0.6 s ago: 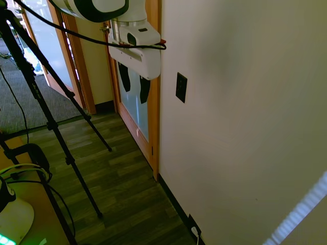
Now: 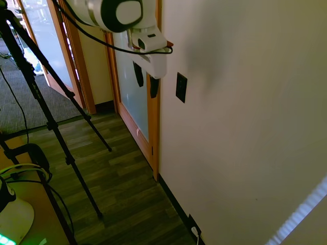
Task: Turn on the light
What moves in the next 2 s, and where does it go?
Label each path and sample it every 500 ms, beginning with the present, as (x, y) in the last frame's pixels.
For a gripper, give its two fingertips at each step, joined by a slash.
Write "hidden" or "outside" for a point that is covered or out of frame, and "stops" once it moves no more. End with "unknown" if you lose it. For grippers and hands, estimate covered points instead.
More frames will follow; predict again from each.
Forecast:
robot gripper: (141, 87)/(153, 97) (167, 89)/(177, 100) (176, 91)/(183, 99) (178, 93)/(183, 99) (178, 93)/(182, 98)

